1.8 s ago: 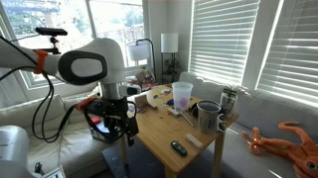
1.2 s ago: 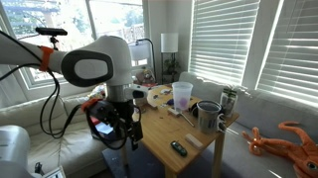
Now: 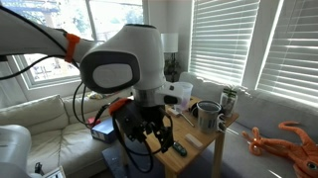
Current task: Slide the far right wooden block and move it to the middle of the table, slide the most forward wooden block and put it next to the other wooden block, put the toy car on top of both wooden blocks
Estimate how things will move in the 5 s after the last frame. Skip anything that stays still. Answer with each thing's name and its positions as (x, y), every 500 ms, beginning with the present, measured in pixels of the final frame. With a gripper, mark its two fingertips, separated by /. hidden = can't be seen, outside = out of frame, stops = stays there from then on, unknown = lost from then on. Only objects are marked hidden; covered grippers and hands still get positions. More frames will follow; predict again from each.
light wooden block: (194, 141) (194, 141) (194, 141) (194, 141) (194, 141) (194, 141) (194, 141) (184, 134) (169, 125) (159, 122) (158, 125)
gripper: (165, 151)/(151, 135) (173, 152)/(159, 135) (194, 148)/(177, 134) (197, 148)/(182, 133) (199, 150)/(184, 136) (199, 148)/(184, 134) (197, 149)/(184, 137) (188, 144)/(175, 133) (168, 132)/(159, 121) (160, 126)/(154, 116) (161, 131)/(153, 122)

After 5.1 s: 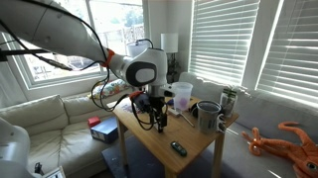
gripper: (160, 132)/(153, 123) (163, 128)/(153, 119) (163, 126)/(154, 117) (164, 125)/(154, 116) (170, 114)/(159, 107) (176, 113)/(164, 106) (177, 114)/(166, 108) (178, 114)/(166, 108) (178, 114)/(167, 108) (179, 115)/(168, 109) (178, 116)/(168, 111)

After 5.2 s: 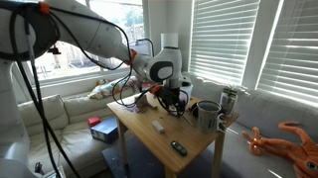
light wooden block: (174, 113) (171, 117) (167, 123) stops
gripper: (178, 116)/(168, 111) (173, 121)/(163, 114) (170, 128)/(161, 120) (170, 129)/(161, 120) (171, 128)/(161, 120) (175, 127)/(164, 118) (177, 134)/(167, 120) (175, 135)/(167, 120) (171, 136)/(168, 119) (172, 144)/(173, 126) (175, 151)/(178, 135)

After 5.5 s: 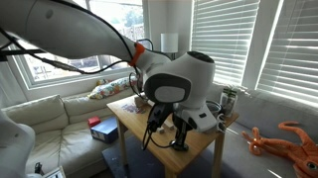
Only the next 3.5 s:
dark green toy car: (179, 146) (177, 139) (168, 125) (164, 123) (160, 121) stops
gripper: (177, 150)/(178, 143) (177, 143)/(177, 138) (169, 128)/(167, 124) (163, 121)/(160, 118) (162, 123)/(159, 120) (163, 124)/(159, 119) (167, 122)/(158, 113) (169, 115)/(160, 105)

